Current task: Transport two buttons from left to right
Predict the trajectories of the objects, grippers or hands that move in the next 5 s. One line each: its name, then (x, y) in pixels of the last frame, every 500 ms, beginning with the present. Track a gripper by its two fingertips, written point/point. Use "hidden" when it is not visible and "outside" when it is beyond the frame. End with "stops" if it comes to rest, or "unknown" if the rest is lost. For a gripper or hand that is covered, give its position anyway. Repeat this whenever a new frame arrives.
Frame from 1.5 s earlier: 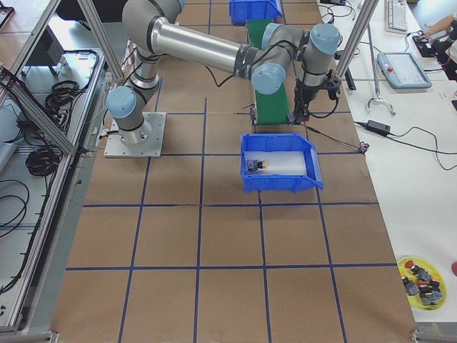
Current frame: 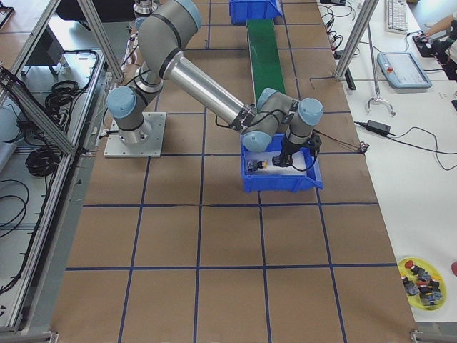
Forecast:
robot's right gripper: (282, 158)/(281, 166) (283, 160)/(282, 168) (285, 157)/(284, 169) (289, 143)/(287, 162) (281, 113)/(279, 131) (266, 51)/(265, 66) (250, 42)/(250, 55) (243, 46)/(243, 58) (244, 42)/(244, 55) (246, 38)/(246, 52) (246, 38)/(246, 53)

